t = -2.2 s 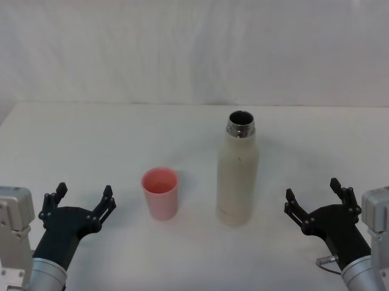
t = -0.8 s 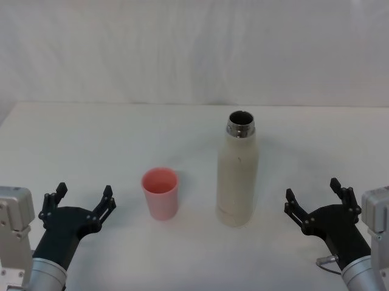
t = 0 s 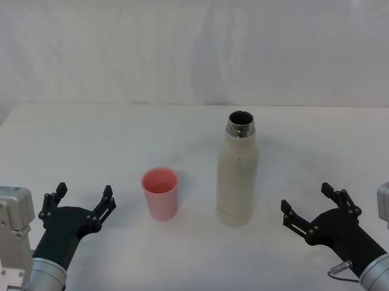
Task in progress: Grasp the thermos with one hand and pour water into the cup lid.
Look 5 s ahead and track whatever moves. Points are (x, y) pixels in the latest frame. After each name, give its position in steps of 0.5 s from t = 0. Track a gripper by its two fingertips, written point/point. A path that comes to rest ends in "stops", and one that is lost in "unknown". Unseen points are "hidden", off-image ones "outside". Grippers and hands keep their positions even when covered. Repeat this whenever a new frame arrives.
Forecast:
robot's right gripper: (285, 203)/(324, 189) (261, 202)/(296, 183) (241, 193)/(275, 176) (232, 185)/(266, 170) (226, 181)/(260, 167) (224, 179)/(258, 165) (221, 176)/(255, 163) (219, 175)/(252, 161) (216, 172)/(250, 159) stops

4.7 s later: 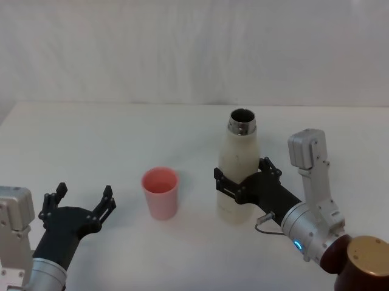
cream thermos bottle: (239, 169) (239, 169) (242, 167) (251, 158) (247, 153) (239, 153) (236, 154) (231, 155) (227, 156) (224, 155) (224, 154)
robot's right gripper: (217, 171)/(249, 159) (217, 171)/(249, 159) (220, 168)/(252, 155) (229, 162)/(262, 142) (227, 163)/(257, 136) (224, 166)/(248, 135) (223, 170)/(243, 138) (221, 170)/(236, 137) (217, 171)/(228, 138) (215, 171)/(224, 138) (216, 170)/(223, 137)

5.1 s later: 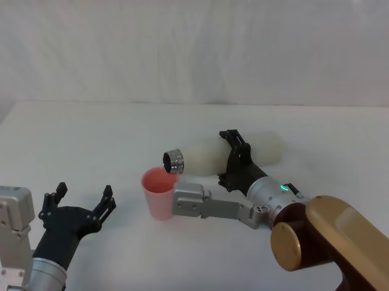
cream thermos bottle: (224, 154) (221, 151) (219, 150) (220, 150) (220, 149) (220, 148) (220, 146) stops
robot's right gripper: (216, 170)/(223, 137) (215, 166)/(221, 134) (212, 166)/(217, 133) (214, 165)/(217, 133) (215, 165)/(218, 133) (215, 163)/(217, 131) stops

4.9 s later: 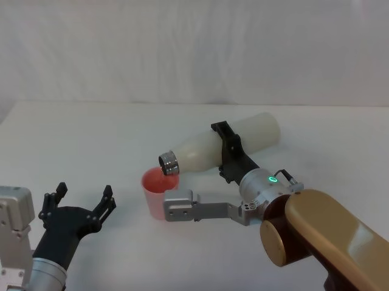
cream thermos bottle: (221, 144) (221, 144) (221, 144) (221, 144) (221, 144) (221, 143) (222, 142) (224, 141) (238, 135) (259, 133) (262, 135)
robot's right gripper: (216, 161)/(215, 129) (216, 160)/(216, 128) (216, 160)/(216, 128) (215, 161)/(215, 129) (215, 160)/(215, 128) (215, 160)/(215, 128) (217, 160)/(216, 128) (217, 157)/(222, 124) (227, 149)/(242, 115) (244, 145)/(269, 112) (244, 143)/(277, 115)

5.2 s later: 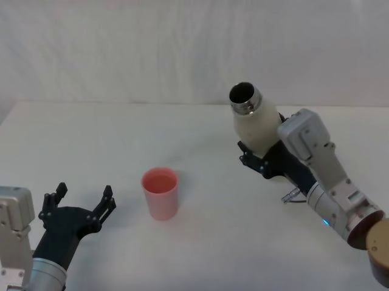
cream thermos bottle: (263, 135) (248, 143) (232, 147) (225, 152) (225, 158) (226, 162) (226, 164) (226, 168) stops
robot's right gripper: (242, 144)/(276, 119) (226, 150)/(260, 133) (210, 152)/(242, 138) (203, 157)/(235, 143) (205, 161)/(236, 148) (203, 165)/(235, 152) (204, 168)/(235, 154) (204, 171)/(235, 157) stops

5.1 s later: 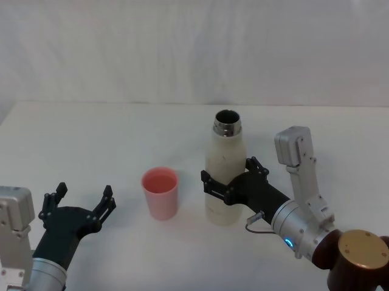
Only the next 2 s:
robot's right gripper: (204, 174)/(236, 159) (206, 176)/(239, 160) (221, 180)/(255, 164) (242, 192)/(277, 176) (277, 189)/(314, 177)

